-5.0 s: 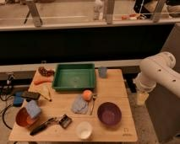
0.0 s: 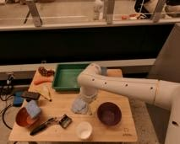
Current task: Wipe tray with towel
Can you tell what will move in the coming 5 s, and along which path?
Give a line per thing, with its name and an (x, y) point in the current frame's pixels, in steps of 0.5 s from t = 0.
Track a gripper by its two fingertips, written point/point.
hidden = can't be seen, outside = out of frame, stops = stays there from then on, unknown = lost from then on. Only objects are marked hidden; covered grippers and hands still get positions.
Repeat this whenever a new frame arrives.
robot's right gripper: (92, 113)/(79, 99) (91, 115)/(78, 102) (91, 117)/(78, 103) (91, 118)/(78, 104) (91, 119)/(78, 106) (91, 119)/(78, 107) (91, 119)/(79, 107) (90, 118)/(80, 109) (85, 116)/(70, 105) (83, 113)/(68, 102) (82, 113)/(68, 103)

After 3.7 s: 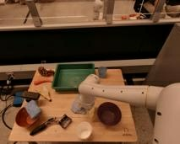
gray-blue towel: (80, 105) (79, 105) (79, 105) (79, 105) (79, 102) (79, 100) (79, 98) (79, 95) (79, 93) (79, 91) (79, 88)
robot's right gripper: (90, 119)/(77, 107) (84, 114)/(68, 103) (82, 113)/(68, 103) (80, 111)/(71, 104) (77, 108)/(76, 107) (77, 107)/(76, 106) (76, 103)/(75, 102) (74, 96)/(73, 96) (75, 92)/(74, 91) (76, 89)/(75, 89) (76, 87)/(75, 87)

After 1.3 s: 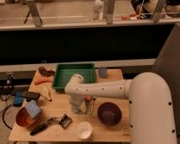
gray-blue towel: (79, 106) (79, 103) (79, 101) (79, 99) (79, 96) (79, 94) (79, 92) (79, 89) (79, 87) (79, 85) (79, 82)
orange ball: (87, 96) (87, 96) (87, 96) (87, 96) (86, 95) (86, 95) (86, 95) (85, 94) stops
robot's right gripper: (82, 113)/(68, 103) (78, 109)/(74, 106) (77, 107)/(76, 107) (76, 104)/(75, 103) (75, 99)/(74, 99) (75, 93)/(74, 93) (76, 90)/(75, 89) (76, 88)/(75, 87) (76, 86)/(75, 85) (76, 84)/(76, 84) (78, 83)/(77, 82)

